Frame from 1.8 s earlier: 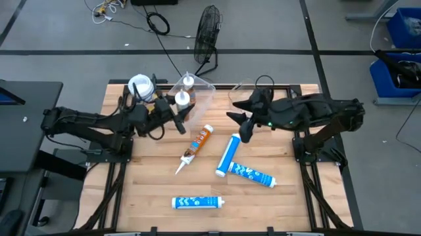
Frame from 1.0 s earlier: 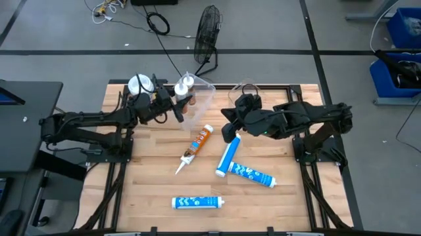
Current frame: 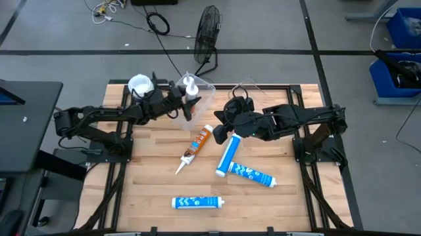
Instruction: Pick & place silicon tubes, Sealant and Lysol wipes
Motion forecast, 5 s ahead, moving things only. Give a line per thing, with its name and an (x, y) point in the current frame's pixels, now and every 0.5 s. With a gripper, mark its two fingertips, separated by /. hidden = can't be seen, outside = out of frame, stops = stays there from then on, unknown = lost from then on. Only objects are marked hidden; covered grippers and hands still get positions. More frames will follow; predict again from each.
orange sealant tube: (192, 98) (187, 100) (183, 103) (180, 103) (179, 103) (179, 104) stops
robot's left gripper: (197, 89)/(201, 97) (191, 92)/(196, 99) (186, 94)/(191, 101) (180, 93)/(186, 99) (181, 94)/(187, 100) (181, 94)/(187, 100) (181, 93)/(187, 100) (181, 93)/(188, 100) (180, 91)/(188, 99) (174, 84)/(182, 93) (171, 78)/(179, 90)

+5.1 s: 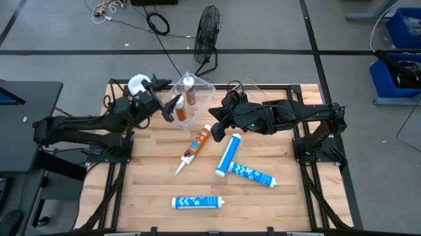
orange sealant tube: (195, 147) (195, 147) (195, 147) (195, 147) (195, 147) (196, 147) (197, 147) (198, 149) (195, 151) (191, 151) (182, 145)
robot's left gripper: (173, 81)/(182, 94) (173, 121)/(178, 134) (172, 157)/(175, 167) (161, 170)/(163, 178) (157, 166)/(159, 175) (156, 167)/(158, 176) (157, 169)/(159, 177) (157, 170)/(159, 177) (157, 169)/(160, 177) (160, 164)/(163, 172) (163, 148)/(167, 156)
robot's right gripper: (209, 111)/(209, 110) (215, 122)/(216, 121) (204, 131)/(205, 130) (191, 166)/(191, 164) (190, 165)/(184, 152) (192, 162)/(185, 151) (195, 165)/(187, 155) (194, 165)/(189, 158) (191, 167)/(186, 159) (182, 156)/(181, 146) (172, 147)/(173, 136)

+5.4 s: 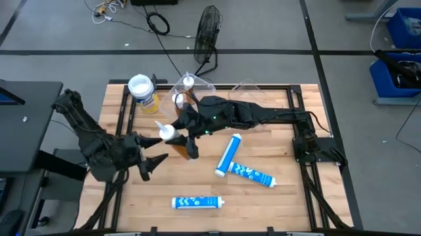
orange sealant tube: (174, 140) (172, 138) (171, 137) (172, 137) (173, 136) (178, 122) (184, 105) (190, 97) (193, 92) (190, 94) (193, 98)
robot's left gripper: (163, 139)/(168, 154) (168, 130)/(174, 145) (173, 123)/(177, 140) (174, 125)/(177, 135) (175, 126)/(177, 136) (176, 120)/(180, 130) (186, 93)/(193, 101) (193, 84)/(201, 90) (194, 81)/(202, 85) (188, 85)/(197, 88) (193, 89)/(201, 92)
robot's right gripper: (166, 142)/(166, 131) (162, 139)/(162, 127) (162, 137)/(161, 126) (162, 137)/(162, 125) (171, 128)/(172, 114) (211, 111)/(212, 105) (214, 106)/(214, 106) (213, 107)/(213, 107) (213, 109)/(213, 109) stops

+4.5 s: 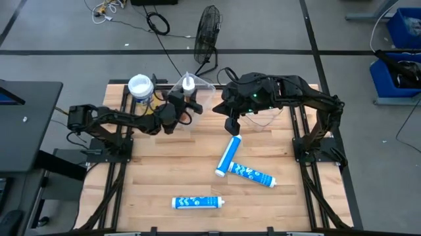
orange sealant tube: (190, 94) (193, 98) (194, 98) (195, 100) (196, 104) (193, 106) (193, 109) (193, 111) (192, 112) stops
robot's left gripper: (188, 85)/(197, 88) (193, 89)/(201, 92) (192, 88)/(201, 92) (193, 89)/(202, 94) (196, 92)/(205, 97) (192, 96)/(201, 100) (192, 100)/(200, 104) (192, 103)/(201, 107) (191, 102)/(201, 106) (192, 104)/(203, 110) (193, 101)/(205, 108)
robot's right gripper: (213, 111)/(213, 111) (213, 112)/(213, 112) (213, 113)/(213, 113) (213, 113)/(213, 113) (213, 113)/(213, 113) (210, 113)/(210, 113) (206, 118)/(206, 118) (204, 118)/(204, 118) stops

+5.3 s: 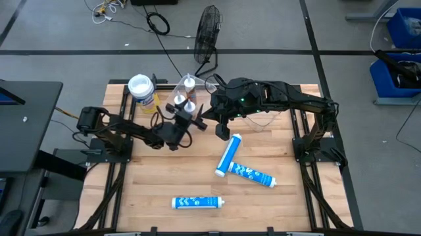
blue silicone tube: (228, 155) (228, 155) (228, 155) (228, 155) (228, 155) (228, 155) (227, 154) (228, 154) (227, 155) (224, 152) (223, 144)
robot's left gripper: (191, 98)/(203, 105) (183, 92)/(196, 100) (161, 107)/(174, 117) (155, 126)/(166, 139) (152, 122)/(162, 136) stops
robot's right gripper: (202, 117)/(202, 117) (201, 114)/(201, 114) (216, 119)/(216, 119) (226, 141)/(230, 139) (228, 141)/(240, 143) (230, 139)/(240, 144) (231, 139)/(241, 145) (232, 138)/(239, 142) (229, 138)/(236, 142) (223, 135)/(231, 137) (224, 126)/(232, 128)

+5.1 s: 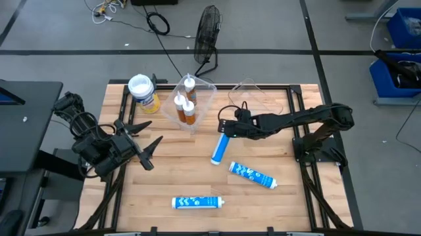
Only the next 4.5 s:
blue silicone tube: (223, 142) (227, 134) (235, 120) (255, 91) (259, 82) (254, 85) (250, 89) (248, 90) stops
robot's left gripper: (153, 122)/(163, 136) (153, 119)/(164, 133) (153, 119)/(164, 133) (158, 115)/(168, 129) (166, 108)/(176, 119) (168, 108)/(177, 120) (169, 108)/(177, 118) stops
robot's right gripper: (224, 126)/(232, 127) (225, 124)/(233, 125) (236, 106)/(243, 107) (257, 79)/(266, 79) (252, 73)/(261, 71) (252, 78)/(260, 76) (246, 82)/(254, 79) (245, 83)/(253, 80) (244, 85)/(253, 81) (242, 81)/(252, 77)

